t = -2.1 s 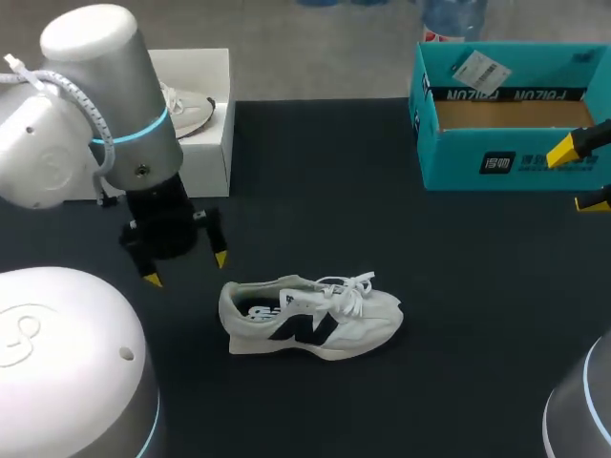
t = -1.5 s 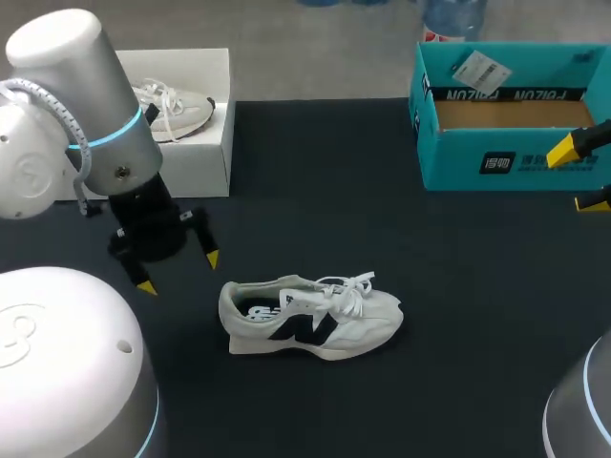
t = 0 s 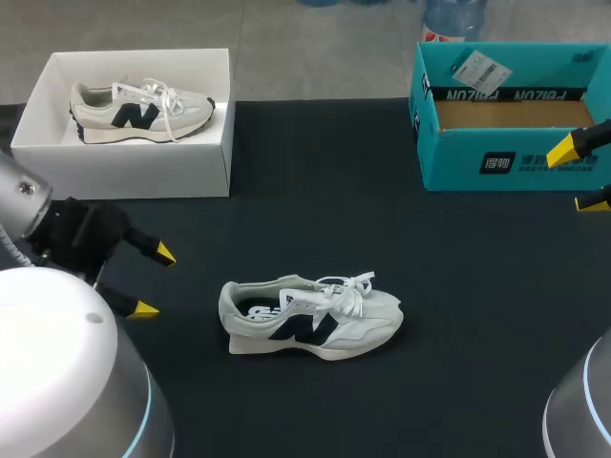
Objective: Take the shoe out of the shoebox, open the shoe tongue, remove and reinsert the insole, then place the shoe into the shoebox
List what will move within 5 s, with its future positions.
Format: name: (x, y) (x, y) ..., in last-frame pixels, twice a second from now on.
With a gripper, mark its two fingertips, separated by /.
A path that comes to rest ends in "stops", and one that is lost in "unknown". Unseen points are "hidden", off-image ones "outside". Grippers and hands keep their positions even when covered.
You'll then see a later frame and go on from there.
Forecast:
robot's left gripper: (170, 267)/(155, 312) (178, 279)/(171, 319) (179, 282)/(173, 324) (198, 291)/(194, 331) (218, 302)/(213, 342) (234, 305)/(229, 345) (239, 304)/(236, 343) (240, 303)/(238, 342) (247, 302)/(246, 342) (253, 305)/(252, 344) (254, 306)/(252, 345)

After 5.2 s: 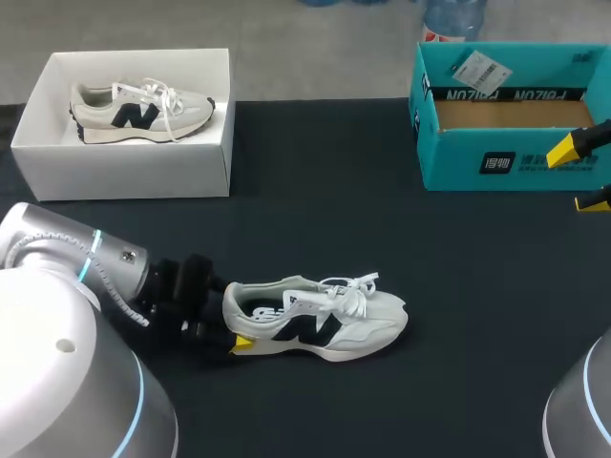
robot's right gripper: (548, 166)/(574, 203) (548, 166)/(574, 203) (548, 166)/(574, 204) (476, 168)/(517, 200) (409, 209)/(461, 236) (392, 208)/(445, 232) (375, 228)/(432, 244) (329, 243)/(385, 254) (292, 257)/(349, 265) (293, 262)/(350, 270) (282, 285)/(338, 289)

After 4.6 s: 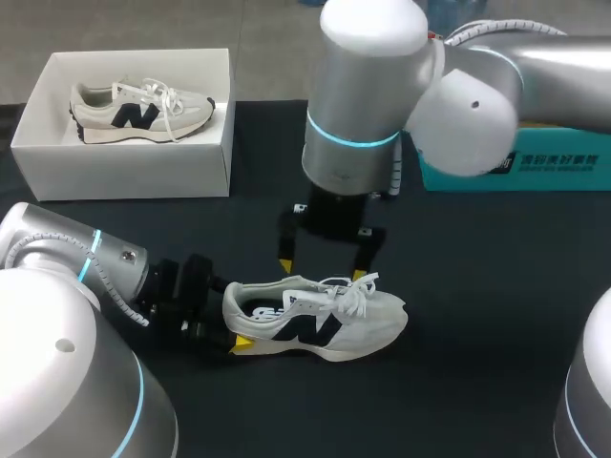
robot's right gripper: (292, 269)/(349, 277) (281, 288)/(337, 291) (275, 289)/(329, 290) (283, 295)/(336, 293) (278, 305)/(329, 300) (297, 309)/(328, 303) (311, 294)/(314, 293) (335, 283)/(336, 283) (370, 284)/(372, 284) (387, 300)/(389, 300) (377, 301)/(400, 304)

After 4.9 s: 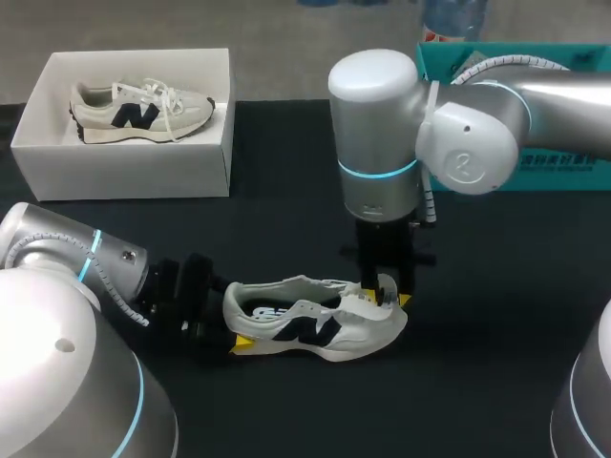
robot's right gripper: (379, 301)/(399, 304) (361, 304)/(410, 311) (351, 297)/(404, 302) (323, 269)/(377, 255) (301, 274)/(345, 241) (313, 276)/(349, 237) (293, 254)/(304, 222) (288, 243)/(288, 242) (285, 259)/(285, 259) (275, 292)/(275, 292) (279, 299)/(279, 299)

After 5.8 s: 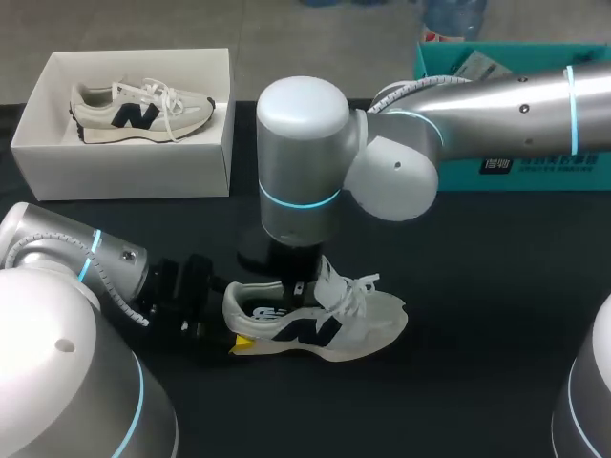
black insole with white logo: (314, 323) (314, 323) (314, 323) (314, 324) (313, 324) (311, 322) (311, 319) (311, 314) (308, 310) (307, 307) (298, 303)
robot's right gripper: (295, 311)/(295, 311) (297, 311)/(297, 311) (290, 321)/(293, 306) (293, 323)/(296, 307) (293, 323)/(294, 315) (293, 318)/(294, 318) (295, 305)/(295, 305) (296, 292)/(296, 292) (294, 288)/(294, 287) (297, 287)/(297, 286) (279, 275)/(279, 274)

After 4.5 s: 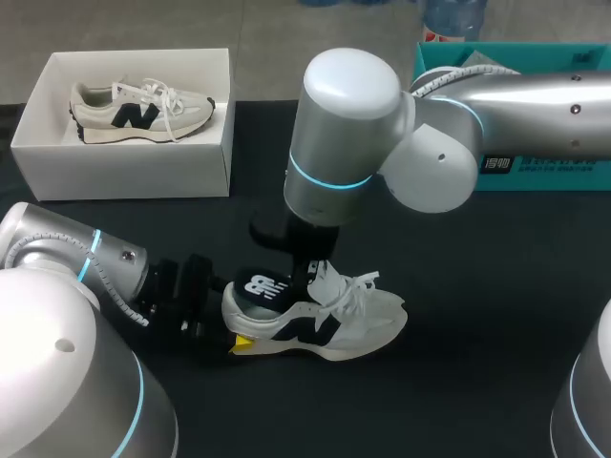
black insole with white logo: (307, 307) (298, 303) (288, 299) (288, 299) (288, 299) (287, 298) (286, 298) (288, 299) (284, 288) (277, 270) (273, 260)
robot's right gripper: (297, 287)/(297, 286) (279, 275)/(279, 274) (272, 280)/(273, 274) (274, 287)/(274, 273) (267, 290)/(267, 284) (262, 277)/(262, 276) (265, 288)/(265, 278) (272, 287)/(272, 286) (280, 274)/(280, 274) (273, 252)/(273, 252) (261, 217)/(261, 216)

